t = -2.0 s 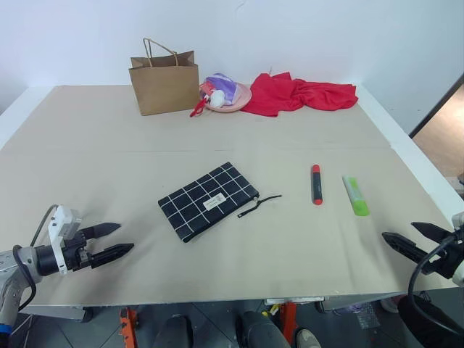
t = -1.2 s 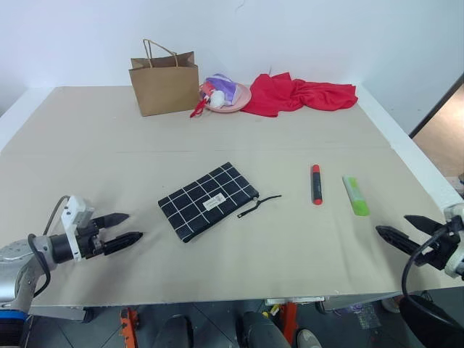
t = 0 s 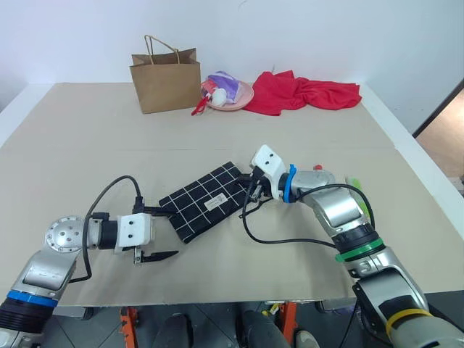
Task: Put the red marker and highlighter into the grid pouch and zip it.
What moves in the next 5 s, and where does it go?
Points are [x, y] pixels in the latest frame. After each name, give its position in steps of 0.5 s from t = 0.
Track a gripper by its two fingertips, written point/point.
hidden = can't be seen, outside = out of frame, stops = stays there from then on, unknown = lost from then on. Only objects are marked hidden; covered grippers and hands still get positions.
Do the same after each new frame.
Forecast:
black grid pouch: [208, 202] [207, 202] [207, 202] [207, 202] [210, 197] [227, 177] stops
left gripper: [178, 212]/[179, 252] [178, 211]/[178, 249] [191, 204]/[198, 241] [205, 215]/[207, 220] [209, 212]/[210, 216] [214, 182]/[215, 186] [209, 189]/[210, 193] [210, 187]/[212, 191] stops
right gripper: [235, 179]/[235, 189] [239, 191]/[239, 200] [239, 192]/[239, 201] [239, 192]/[239, 201] [245, 182]/[236, 196] [278, 153]/[262, 163] [279, 165]/[263, 173] [269, 170]/[256, 177] [262, 174]/[253, 179] [254, 178]/[249, 181] [271, 177]/[258, 190]

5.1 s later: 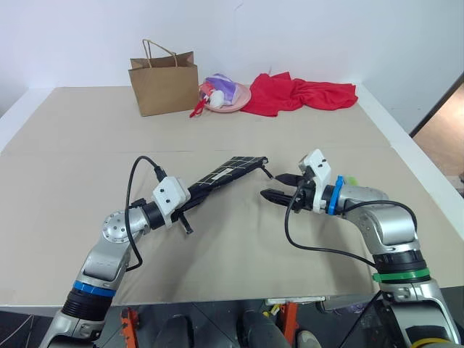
green highlighter: [355, 196] [355, 196] hidden hidden [355, 196] [355, 196] [355, 196] [355, 191] [355, 181] [355, 170] [311, 168]
right gripper: [275, 177]/[260, 192] [271, 170]/[254, 184] [260, 172]/[251, 179] [243, 182]/[240, 185] [218, 197]/[215, 202] [237, 195]/[230, 200] [315, 181]/[297, 186] [357, 178]/[338, 184] [360, 179]/[346, 184] [364, 180]/[355, 185] [328, 171]/[321, 185]

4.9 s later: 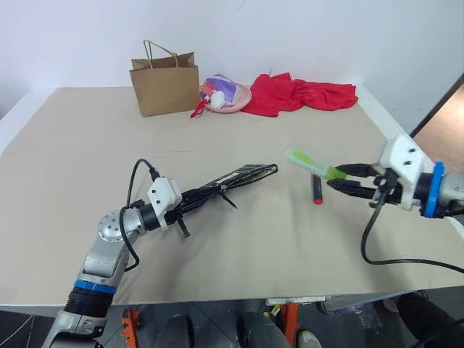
red and black marker: [317, 184] [317, 184] hidden [317, 184] [317, 184] [317, 184] [308, 181] [316, 151] [296, 174] [280, 185] hidden
green highlighter: [317, 165] [286, 183] [273, 184] [245, 189] hidden hidden [250, 184] [250, 184] hidden hidden hidden
right gripper: [334, 168]/[326, 183] [302, 181]/[299, 195] [287, 178]/[286, 193] [254, 171]/[250, 194] [279, 166]/[269, 193] [323, 186]/[304, 194] [315, 183]/[307, 189] [328, 158]/[321, 167] [309, 174]/[305, 185] [286, 181]/[285, 193] [251, 185]/[250, 194]

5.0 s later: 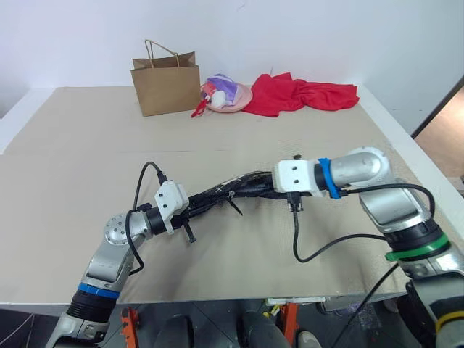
black grid pouch: [235, 188] [234, 179] [235, 188] [232, 182] [230, 177] [230, 176] [230, 176] [230, 175] [231, 175] [235, 177] [239, 178]
right gripper: [251, 185]/[250, 194] [270, 152]/[262, 190] [278, 199]/[271, 230] [241, 191]/[230, 217] [226, 191]/[222, 198] [239, 189]/[236, 193] [264, 184]/[260, 190] [250, 185]/[238, 197] [234, 184]/[226, 194] [256, 179]/[253, 183] [285, 173]/[283, 175]

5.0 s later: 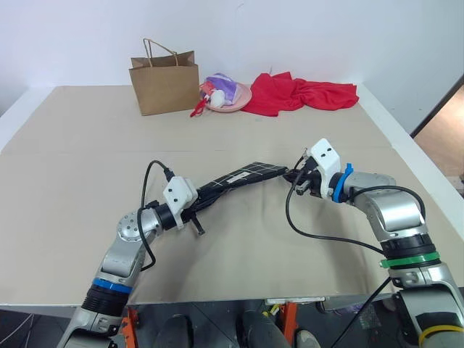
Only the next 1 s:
black grid pouch: [239, 178] [241, 182] [246, 210]
left gripper: [223, 189]/[224, 193] [220, 189]/[221, 194] [225, 195]/[233, 229]
right gripper: [285, 173]/[283, 175] [306, 181]/[291, 202] [355, 192]/[336, 215]

